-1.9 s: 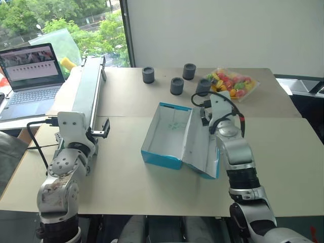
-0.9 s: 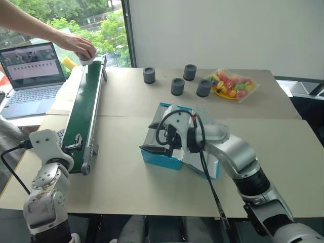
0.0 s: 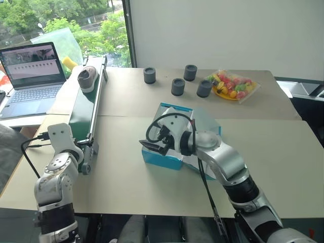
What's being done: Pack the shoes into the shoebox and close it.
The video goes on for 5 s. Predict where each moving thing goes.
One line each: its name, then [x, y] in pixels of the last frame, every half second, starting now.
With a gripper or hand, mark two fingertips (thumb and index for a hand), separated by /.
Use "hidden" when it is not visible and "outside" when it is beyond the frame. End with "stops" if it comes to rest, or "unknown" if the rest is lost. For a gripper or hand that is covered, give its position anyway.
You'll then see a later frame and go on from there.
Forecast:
grey sneaker with white sole: [88, 79] [84, 93] [79, 109] [74, 120] [84, 103] [158, 98] [160, 99] [164, 99] [173, 114] [176, 134] [171, 137]
left gripper: [58, 134]/[91, 132] [49, 130]/[82, 129] [54, 130]/[85, 130] [59, 126]/[83, 127] [71, 111]/[94, 114] [142, 108]/[162, 116] [142, 109]/[164, 118] [139, 114]/[166, 124] [140, 125]/[162, 136] [142, 126]/[163, 138] [143, 126]/[164, 138]
right gripper: [139, 141]/[150, 128] [145, 142]/[155, 125] [146, 139]/[156, 123] [145, 136]/[157, 121] [145, 125]/[156, 116] [151, 100]/[155, 110] [155, 98]/[158, 106] [163, 100]/[165, 106] [168, 116]/[171, 120] [171, 135]/[174, 133] [165, 127]/[167, 122]

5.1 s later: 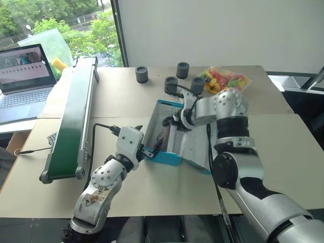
grey sneaker with white sole: hidden hidden hidden [39, 57] [81, 63] [79, 74] [76, 88] [73, 103] [70, 118] [69, 130] [124, 103]
left gripper: [143, 126]/[164, 138] [124, 118]/[146, 127] [44, 132]/[79, 129] [44, 132]/[79, 129] [49, 131]/[84, 128] [52, 130]/[85, 128] [50, 133]/[84, 132] [50, 137]/[82, 136] [52, 140]/[80, 140] [56, 141]/[79, 141] [109, 122]/[129, 124]
right gripper: [163, 125]/[166, 119] [160, 94]/[161, 90] [145, 140]/[153, 123] [140, 149]/[149, 130] [144, 144]/[154, 127] [145, 141]/[155, 125] [145, 140]/[155, 125] [145, 140]/[156, 125] [145, 141]/[156, 125] [144, 141]/[156, 125] [149, 99]/[154, 106]
human hand: outside outside outside [39, 63]/[50, 59] [72, 60]/[86, 58] outside outside outside outside outside outside

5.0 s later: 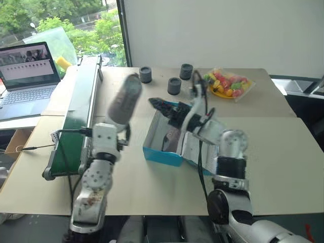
grey sneaker with white sole: [124, 103] [150, 104] [148, 100] [154, 91] [164, 94] [160, 130] [152, 130] [153, 132] [159, 132] stops
blue shoebox with hinged lid: [181, 138] [179, 137] [179, 137] [179, 137] [179, 137] [179, 137] [174, 137] [176, 137] [180, 137] [180, 137] [182, 134]
left gripper: [109, 122]/[129, 124] [128, 119]/[151, 125] [127, 116]/[152, 122] [128, 121]/[152, 129] [131, 131]/[152, 143] [129, 134]/[147, 151] [129, 133]/[148, 151] [130, 134]/[149, 151] [129, 134]/[148, 151] stops
right gripper: [149, 99]/[154, 106] [152, 98]/[159, 112] [156, 98]/[158, 104] [161, 89]/[163, 94] [168, 89]/[170, 92] [163, 122]/[165, 118] [156, 125]/[158, 120] [154, 122]/[157, 119] [161, 94]/[163, 90] [193, 195]/[196, 189] [191, 174]/[191, 167]

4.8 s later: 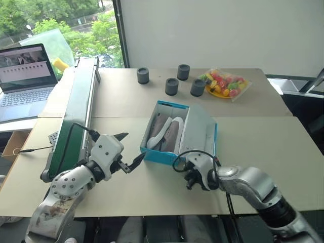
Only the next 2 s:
grey sneaker with white sole: [172, 138] [176, 131] [183, 113] hidden hidden
grey sneaker with white sole: [159, 132] [160, 130] [166, 117] hidden hidden
blue shoebox with hinged lid: [180, 137] [186, 129] [176, 107] [173, 115] [171, 116]
left gripper: [128, 133]/[146, 151] [130, 128]/[148, 146] [132, 127]/[150, 146] [129, 128]/[148, 146] [127, 129]/[146, 146]
right gripper: [187, 188]/[186, 178] [195, 153]/[199, 149] [218, 92]/[223, 94] [174, 105]/[178, 103] [163, 118]/[163, 108]

